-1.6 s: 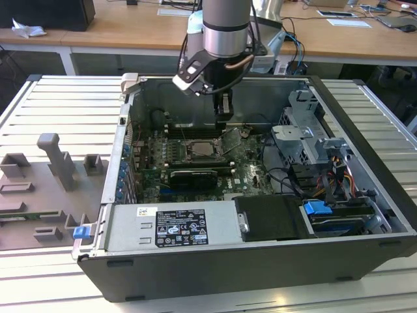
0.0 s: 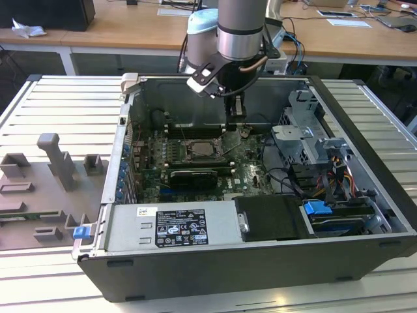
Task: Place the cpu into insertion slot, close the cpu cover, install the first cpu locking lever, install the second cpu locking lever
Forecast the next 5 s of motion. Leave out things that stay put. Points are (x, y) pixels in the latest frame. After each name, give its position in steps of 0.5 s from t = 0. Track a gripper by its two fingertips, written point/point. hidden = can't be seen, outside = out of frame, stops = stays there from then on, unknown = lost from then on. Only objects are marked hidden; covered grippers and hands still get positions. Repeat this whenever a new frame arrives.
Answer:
metal CPU socket cover: (229, 141) (229, 141) (229, 141) (229, 141) (229, 141) (227, 140) (224, 139) (220, 139) (214, 141) (207, 145) (203, 148)
CPU locking lever: (231, 150) (231, 150) (231, 150) (231, 150) (230, 150) (229, 149) (226, 148) (221, 147) (216, 149) (209, 153) (205, 156)
gripper: (232, 131)/(232, 130) (239, 131)/(239, 131) (243, 132)/(243, 131) (248, 134)/(248, 133) (246, 136)/(245, 136) (242, 136)/(242, 136) (237, 136)/(237, 136) (233, 136)/(233, 136) (226, 136)/(226, 136) (220, 137)/(220, 137) (216, 139)/(216, 139)

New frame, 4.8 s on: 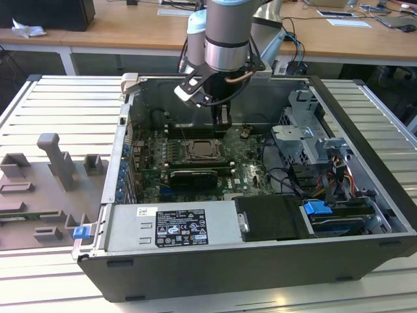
gripper: (217, 139)/(217, 138) (213, 140)/(213, 139) (207, 144)/(207, 143) (201, 146)/(200, 146) (197, 149)/(197, 148) (197, 150)/(196, 149) (196, 150)/(196, 149) (197, 147)/(197, 147) (201, 147)/(201, 147) (204, 147)/(204, 147) (204, 144)/(204, 144)

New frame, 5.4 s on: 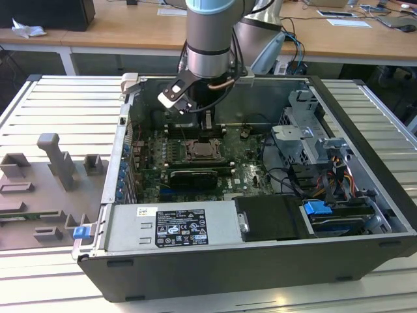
gripper: (204, 142)/(204, 142) (204, 135)/(204, 135) (205, 129)/(205, 129) stops

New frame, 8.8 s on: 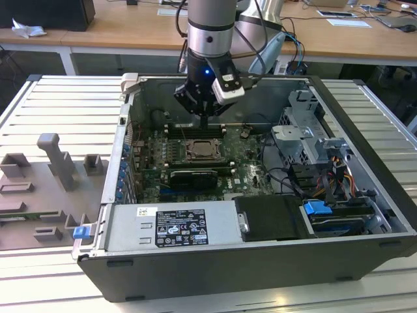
gripper: (204, 128)/(204, 128) (197, 128)/(197, 128) (196, 128)/(195, 128) (185, 129)/(185, 129) (176, 130)/(175, 130) (174, 128)/(173, 128) (173, 125)/(173, 125) (174, 125)/(173, 125) (176, 126)/(176, 126) (180, 126)/(179, 126) (184, 126)/(184, 126)

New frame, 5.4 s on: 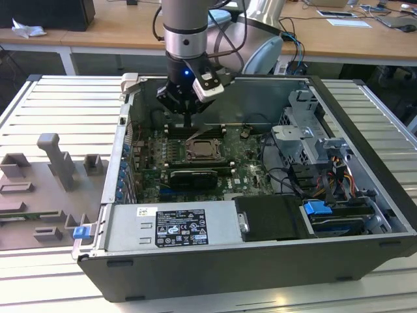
gripper: (190, 126)/(190, 126) (193, 125)/(193, 125) (196, 126)/(196, 126) (200, 129)/(199, 129) (201, 131)/(201, 131) (203, 131)/(203, 131) (206, 132)/(206, 132) (207, 134)/(207, 135) (207, 136)/(207, 136) stops

